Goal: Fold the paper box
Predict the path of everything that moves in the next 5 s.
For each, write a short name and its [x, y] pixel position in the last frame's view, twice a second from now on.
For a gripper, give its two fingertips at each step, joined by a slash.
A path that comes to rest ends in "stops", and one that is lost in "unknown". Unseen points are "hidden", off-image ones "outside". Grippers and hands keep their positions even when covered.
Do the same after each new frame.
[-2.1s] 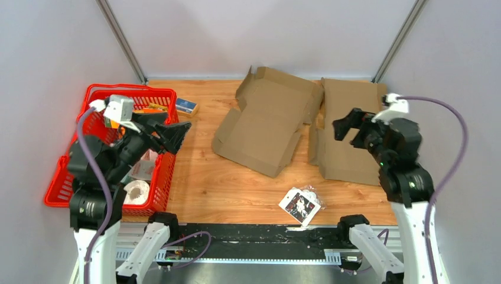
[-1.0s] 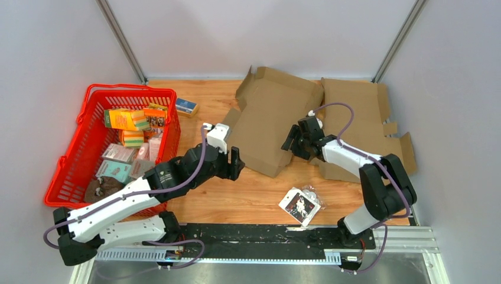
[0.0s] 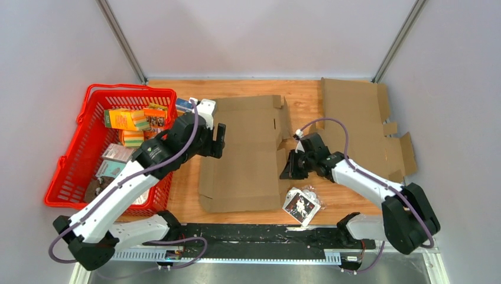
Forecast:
brown cardboard box: [244, 154] [244, 157] [244, 157] [244, 157] [244, 157] [247, 157] [251, 157] [253, 159] [252, 145] [254, 140] [254, 141]
robot's left gripper: [203, 138]/[223, 143] [201, 128]/[219, 133] [208, 105]/[224, 108] [207, 98]/[222, 100] [217, 103]/[217, 103] [221, 104]/[221, 104] [221, 96]/[221, 96] [226, 101]/[226, 101] [221, 97]/[222, 97] [213, 99]/[222, 100] [231, 99]/[235, 100]
robot's right gripper: [280, 177]/[280, 177] [276, 138]/[295, 142] [261, 107]/[271, 111] [258, 105]/[266, 107] [261, 104]/[269, 106] [261, 89]/[275, 82] [254, 99]/[265, 88] [259, 108]/[260, 106] [256, 95]/[256, 95] [259, 96]/[259, 96] [257, 99]/[257, 99]

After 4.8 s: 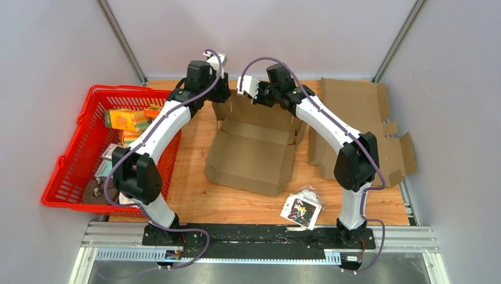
brown cardboard box: [254, 141] [254, 141] [252, 139] [253, 140] [252, 138] [253, 136] [254, 134] [256, 130] [258, 121] [262, 117] [266, 112]
robot's left gripper: [225, 92]/[230, 93] [238, 96]/[245, 96] [237, 97]/[244, 96] [223, 119]/[224, 119] [219, 116]/[219, 116] [215, 113]/[215, 113] [224, 113]/[226, 113] [225, 126]/[230, 126] [224, 117]/[227, 116] [229, 105]/[236, 104] [244, 95]/[250, 93]
robot's right gripper: [258, 97]/[258, 97] [259, 100]/[259, 100] [261, 96]/[261, 96] [261, 97]/[261, 97] [262, 98]/[262, 98] [264, 102]/[264, 102] [264, 103]/[264, 103] [263, 100]/[263, 100] [270, 89]/[270, 89] [274, 89]/[274, 89] [287, 85]/[287, 85]

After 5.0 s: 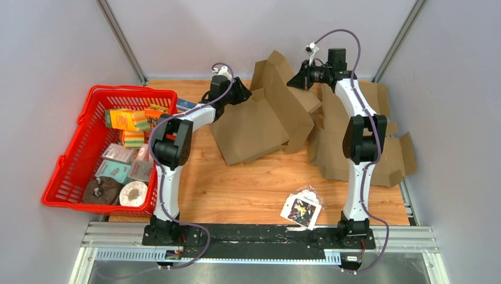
brown cardboard box: [266, 112] [267, 112] [267, 111] [267, 111] [267, 111] [265, 114] [260, 119] [257, 126] [256, 131] [250, 137] [246, 142]
robot's left gripper: [245, 95]/[251, 93] [251, 94]/[255, 91] [252, 91]/[259, 87] [259, 90]/[263, 88] [263, 99]/[267, 95] [261, 102]/[265, 99] [239, 72]/[250, 73] [239, 71]/[248, 76] [243, 85]/[243, 85] [227, 92]/[227, 92] [217, 102]/[217, 102]
robot's right gripper: [288, 85]/[288, 85] [289, 85]/[289, 85] [289, 85]/[289, 85] [289, 85]/[289, 85] [289, 86]/[289, 86] [287, 87]/[287, 87] [275, 91]/[275, 91] [272, 97]/[272, 97] [271, 99]/[271, 98] [269, 88]/[289, 85] [251, 78]/[266, 97]

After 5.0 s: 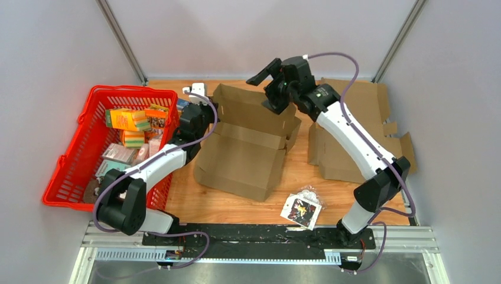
brown cardboard box: [246, 142] [244, 146] [244, 145] [251, 151] [255, 147] [260, 140] [263, 132] [265, 131] [267, 131] [271, 134] [271, 136]
robot's left gripper: [216, 103]/[216, 103] [211, 110]/[211, 110] [211, 108]/[211, 108] [206, 117]/[213, 116] [200, 120]/[207, 120] [196, 131]/[205, 131] [197, 133]/[213, 134] [211, 119]/[221, 122] [214, 116]/[225, 118] [217, 114]/[223, 115] [221, 111]/[232, 114]
robot's right gripper: [250, 81]/[264, 101] [246, 88]/[253, 108] [247, 96]/[249, 105] [246, 100]/[247, 101] [243, 98]/[243, 98] [248, 93]/[248, 93] [249, 92]/[249, 92] [249, 90]/[249, 90] [250, 92]/[250, 92] stops

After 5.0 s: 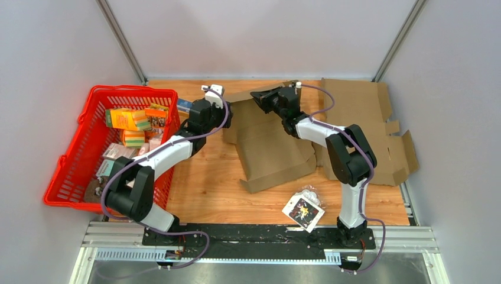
brown cardboard box: [271, 137] [269, 137] [267, 136] [265, 133] [265, 129] stops
robot's left gripper: [221, 111]/[232, 113] [221, 108]/[231, 109] [219, 120]/[231, 122] [227, 133]/[234, 135] [233, 141]/[234, 141] [228, 147]/[229, 147] [215, 137]/[226, 138] [212, 121]/[215, 122] [205, 134]/[218, 138] [210, 116]/[224, 120] [225, 113]/[234, 116]

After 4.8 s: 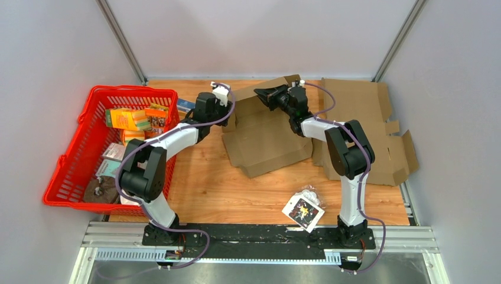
brown cardboard box: [267, 126] [267, 127] [267, 127] [264, 126] [260, 133] [258, 135] stops
robot's left gripper: [222, 113]/[229, 115] [226, 117]/[235, 120] [225, 111]/[232, 112] [224, 99]/[224, 99] [220, 108]/[220, 108] stops
robot's right gripper: [255, 90]/[255, 90] [255, 91]/[255, 91] [253, 91]/[253, 91] [255, 88]/[255, 88] [253, 97]/[264, 108] [280, 101]/[298, 103] [275, 94]/[286, 98] [288, 119]/[305, 123] [290, 142]/[293, 143] [288, 140]/[299, 143] [295, 117]/[302, 119]

